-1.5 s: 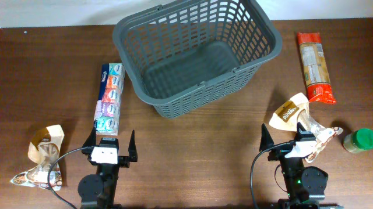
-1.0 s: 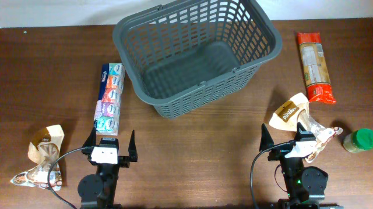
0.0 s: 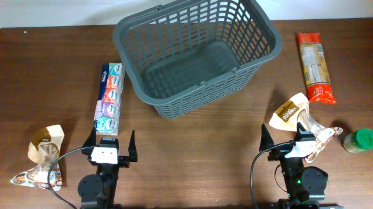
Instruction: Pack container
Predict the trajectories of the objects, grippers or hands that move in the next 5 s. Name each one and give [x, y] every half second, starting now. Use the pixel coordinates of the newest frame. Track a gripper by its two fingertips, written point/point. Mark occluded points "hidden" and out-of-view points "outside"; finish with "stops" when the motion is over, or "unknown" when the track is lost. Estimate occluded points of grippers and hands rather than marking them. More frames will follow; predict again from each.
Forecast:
robot's left gripper: [98, 129]/[131, 132] [98, 129]/[131, 132] [101, 129]/[133, 132] [150, 141]/[170, 164] [142, 141]/[164, 161] [132, 146]/[158, 162] [94, 130]/[134, 146] [115, 153]/[148, 172] [142, 149]/[169, 178] [197, 153]/[222, 187] [203, 161]/[228, 194]
robot's right gripper: [266, 126]/[296, 124] [266, 126]/[296, 124] [266, 126]/[295, 124] [260, 127]/[283, 126] [277, 117]/[302, 120] [285, 100]/[316, 102] [298, 81]/[333, 87] [284, 62]/[318, 57] [245, 67]/[279, 55] [238, 64]/[270, 48] [225, 64]/[252, 47]

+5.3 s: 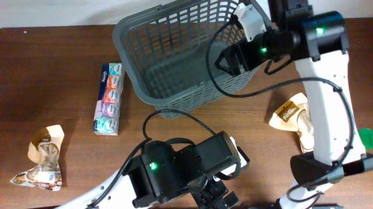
robot's left gripper: [208, 170]/[231, 205] [207, 167]/[207, 167] [200, 147]/[200, 147] [203, 149]/[203, 149] [199, 144]/[199, 144] [189, 132]/[189, 132] [179, 118]/[179, 118] [181, 112]/[181, 112] [174, 113]/[174, 113] [168, 106]/[168, 106] [159, 102]/[159, 102]
robot's right gripper: [219, 63]/[244, 48] [230, 46]/[237, 42] [252, 37]/[252, 37] [250, 41]/[250, 41] [248, 48]/[248, 48] [253, 53]/[253, 53] [254, 54]/[254, 54] [254, 55]/[254, 55] [254, 55]/[254, 55] [254, 58]/[254, 58] [255, 63]/[255, 63]

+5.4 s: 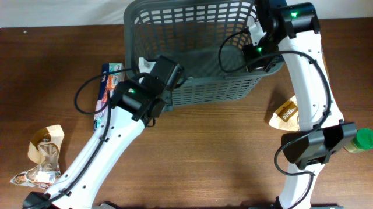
robot's left gripper: [150, 95]/[150, 95] [149, 93]/[149, 93] [150, 90]/[150, 90] [150, 92]/[150, 92] [93, 117]/[93, 117] [24, 146]/[54, 131] [0, 162]/[46, 135] [31, 167]/[72, 145] [39, 166]/[79, 145] stops
robot's right gripper: [255, 67]/[255, 67] [254, 67]/[254, 67] [254, 68]/[254, 68] [255, 46]/[255, 46] [310, 36]/[310, 36] [352, 86]/[372, 91] [327, 103]/[370, 121] [369, 111]/outside outside [355, 126]/[369, 155] [358, 126]/[371, 154]

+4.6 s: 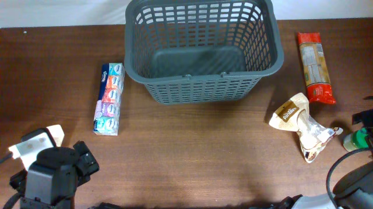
robot's right gripper: [354, 126]/[368, 154] [360, 126]/outside [356, 127]/[369, 153] [360, 126]/[372, 153] [358, 128]/[369, 154] [353, 129]/[365, 155] [350, 131]/[361, 156] [350, 131]/[361, 156] [349, 131]/[361, 156] [348, 132]/[360, 156] [347, 136]/[355, 152]

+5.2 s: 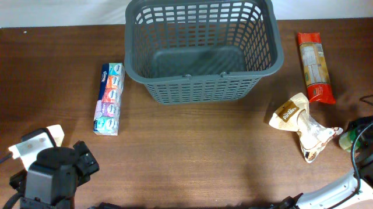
green-lidded jar: [353, 139] hidden hidden [233, 14] [234, 51] [234, 62] [232, 76] [231, 82] stops
robot's right gripper: [348, 135]/[355, 150] outside outside [221, 13]/[239, 15] [222, 49]/[240, 50] [223, 59]/[241, 59] [223, 67]/[240, 67] [224, 81]/[240, 81] [219, 82]/[245, 81] [219, 59]/[248, 58] [264, 12]/[299, 20]

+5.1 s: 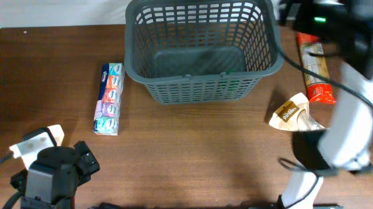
robot's right gripper: [288, 6]/[324, 18] [327, 69]/[365, 89] [323, 101]/[361, 112] [298, 86]/[325, 108] [327, 97]/[327, 130] [321, 112]/[312, 137] [328, 108]/[318, 133] [322, 104]/[312, 127] [320, 113]/[308, 134] [322, 115]/[310, 136] [317, 118]/[307, 139]

